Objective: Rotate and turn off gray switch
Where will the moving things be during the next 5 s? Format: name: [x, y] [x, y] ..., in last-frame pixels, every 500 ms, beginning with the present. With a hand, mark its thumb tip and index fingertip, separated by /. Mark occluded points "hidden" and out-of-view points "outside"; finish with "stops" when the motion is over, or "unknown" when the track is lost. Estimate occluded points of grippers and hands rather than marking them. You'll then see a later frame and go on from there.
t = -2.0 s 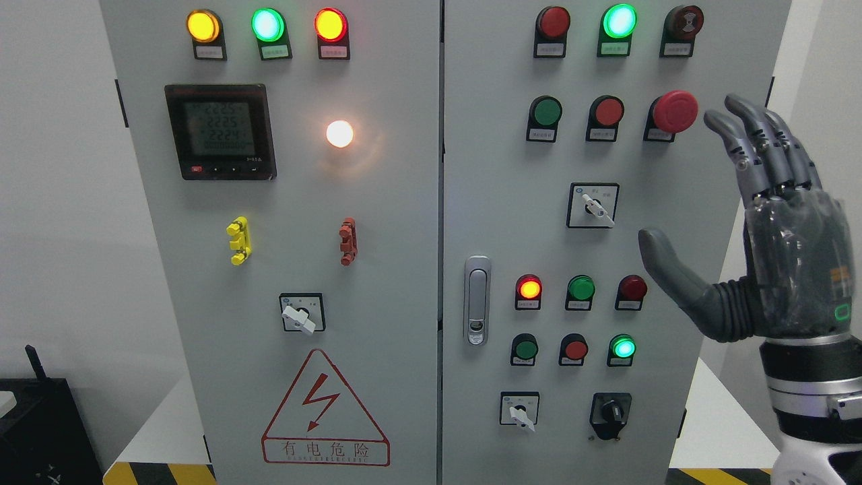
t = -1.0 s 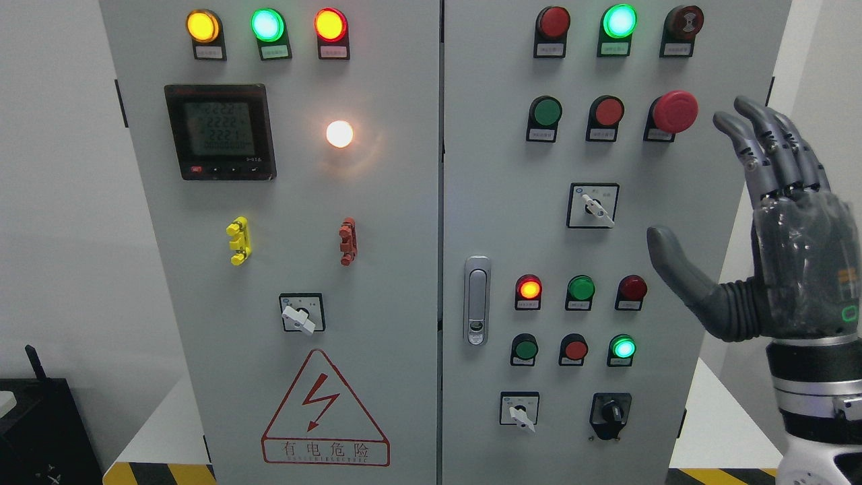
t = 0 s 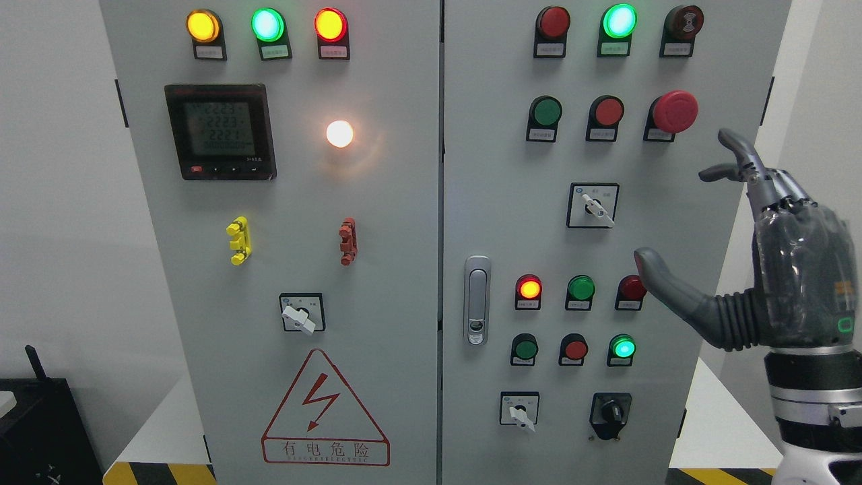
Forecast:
gray robot hand: [642, 255]/[723, 135] [640, 263]/[709, 160] [629, 267]/[678, 198] [612, 267]/[656, 213] [599, 262]/[643, 216] [595, 252]/[640, 210] [594, 246]/[640, 212] [594, 240]/[639, 212] [593, 232]/[637, 211] [593, 225]/[636, 210] [587, 223]/[629, 211]

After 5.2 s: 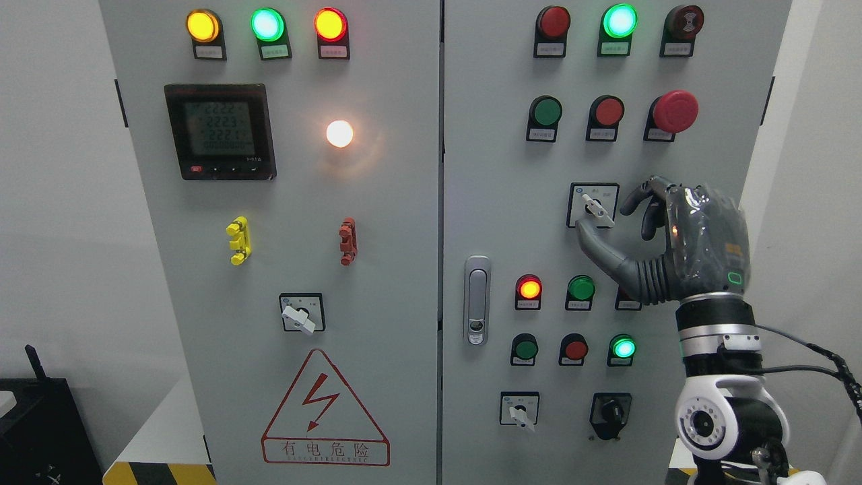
gray robot hand: [583, 222]/[625, 212] [580, 218]/[620, 213] [576, 217]/[616, 213] [574, 217]/[613, 214] [574, 216]/[612, 216] [576, 214]/[611, 216] [577, 212]/[611, 217] stops

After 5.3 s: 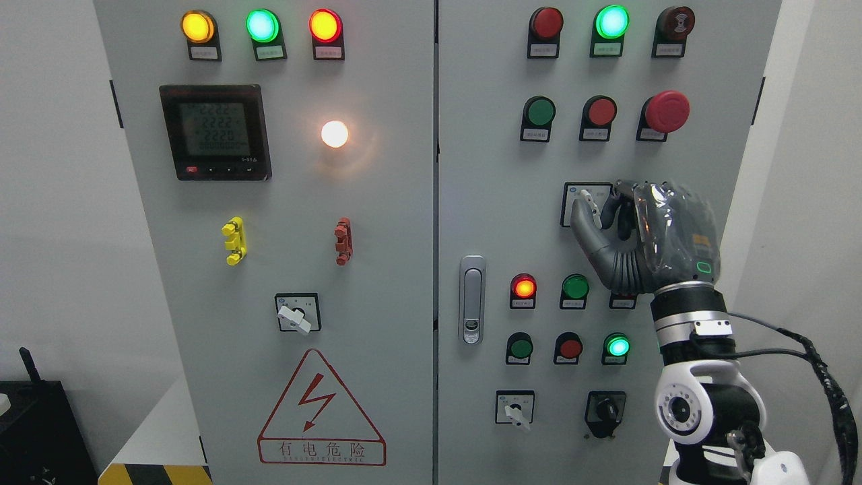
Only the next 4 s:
gray robot hand: [579, 205]/[605, 222] [582, 203]/[602, 222] [582, 203]/[602, 224] [576, 209]/[602, 225] [580, 207]/[607, 222] [583, 205]/[611, 220] [594, 213]/[623, 212] [609, 272]/[634, 217] [604, 318]/[662, 206]

